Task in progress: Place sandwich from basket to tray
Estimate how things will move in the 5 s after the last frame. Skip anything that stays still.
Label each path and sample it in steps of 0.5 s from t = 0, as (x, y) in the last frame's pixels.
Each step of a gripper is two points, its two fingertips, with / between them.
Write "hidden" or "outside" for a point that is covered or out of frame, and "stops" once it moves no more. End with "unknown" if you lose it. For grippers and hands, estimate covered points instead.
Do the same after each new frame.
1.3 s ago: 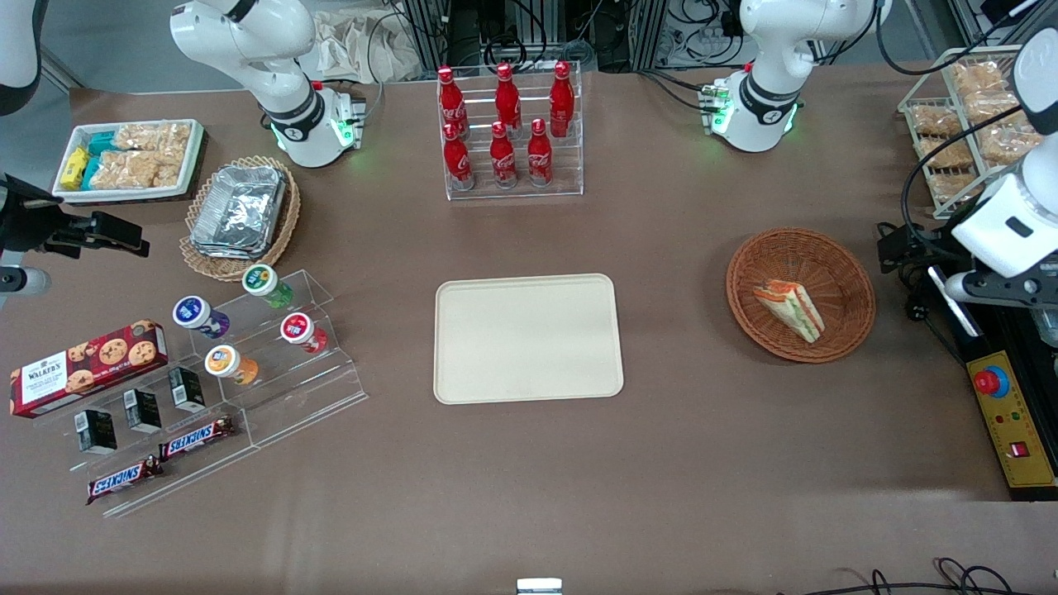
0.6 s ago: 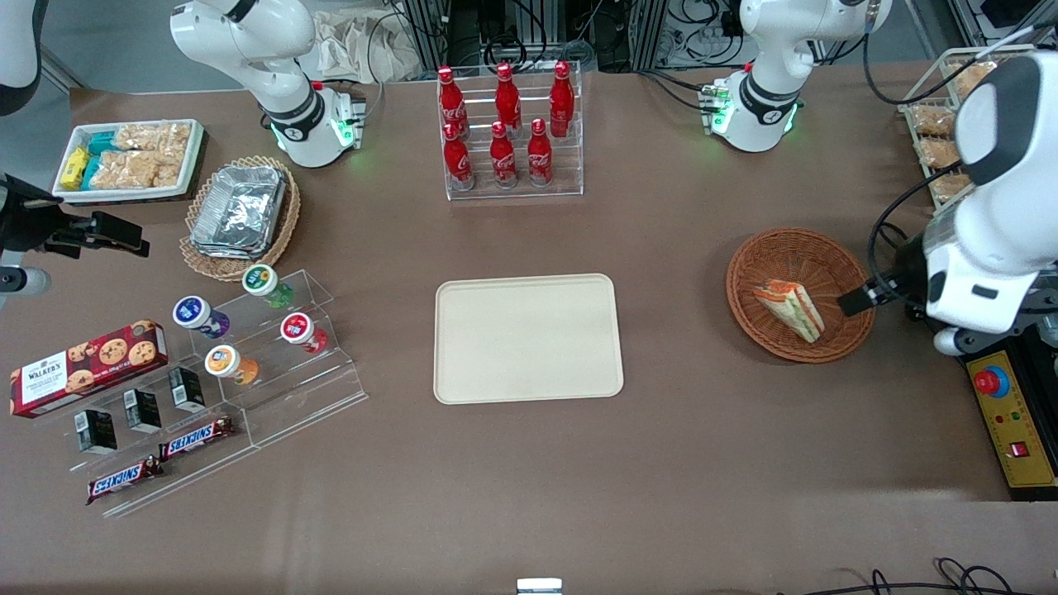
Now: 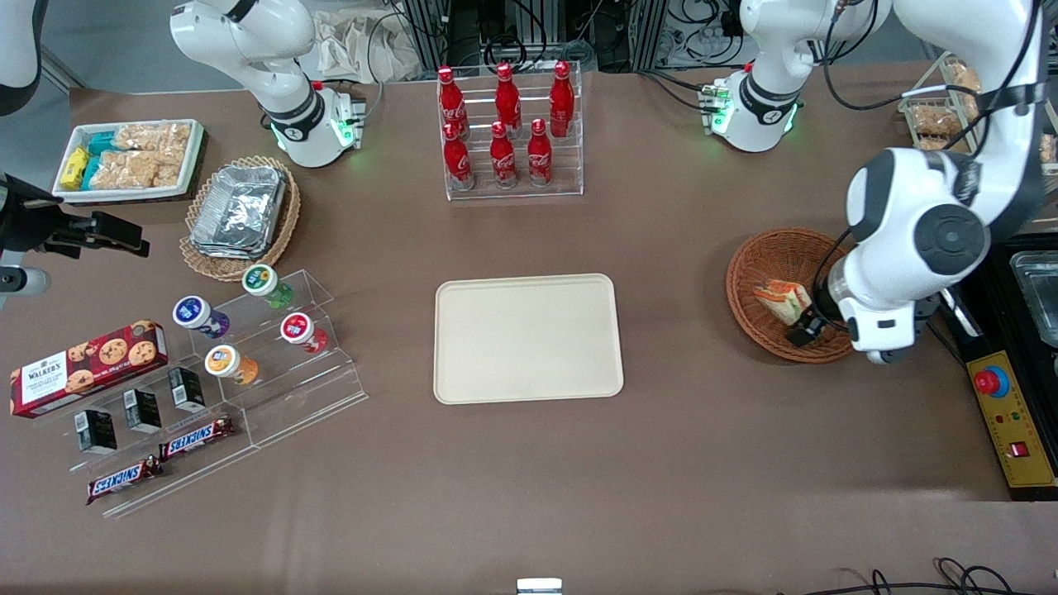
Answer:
triangular sandwich: (792, 307) (792, 307) (792, 307) (792, 307) (815, 312) (826, 322) (691, 333) (618, 340) (590, 344) stops
gripper: (794, 335)/(823, 295) (791, 319)/(815, 282) (791, 323)/(813, 285) (787, 317)/(803, 293) (806, 313)/(815, 302) (836, 321)/(845, 314) (684, 314)/(695, 311) (588, 329)/(597, 327) (587, 336)/(596, 335) (573, 344)/(612, 337) (645, 352)/(694, 336)

